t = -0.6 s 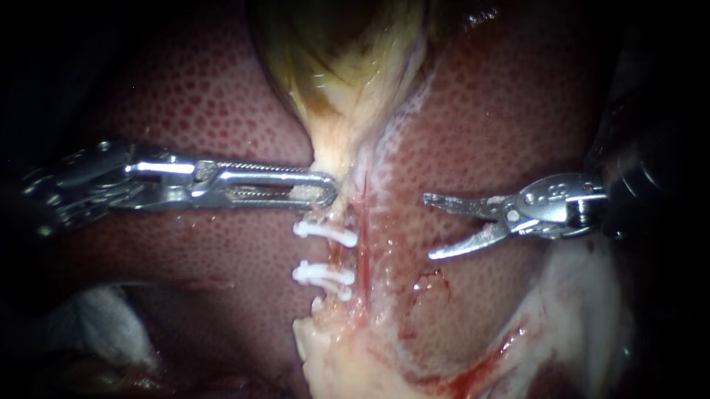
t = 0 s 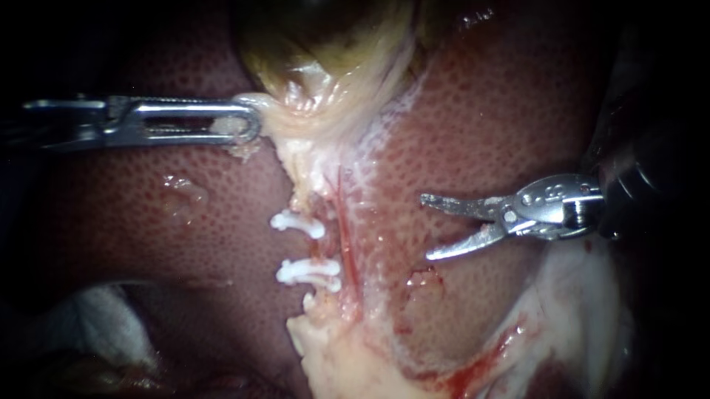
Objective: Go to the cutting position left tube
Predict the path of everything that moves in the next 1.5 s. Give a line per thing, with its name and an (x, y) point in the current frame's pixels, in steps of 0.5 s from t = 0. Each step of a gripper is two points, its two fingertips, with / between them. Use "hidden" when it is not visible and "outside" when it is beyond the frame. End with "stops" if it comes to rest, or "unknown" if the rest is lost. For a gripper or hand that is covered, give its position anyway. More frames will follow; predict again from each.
right gripper: (420, 199)/(427, 256) (359, 229)/(362, 284) (328, 236)/(319, 281) (297, 243)/(277, 278)

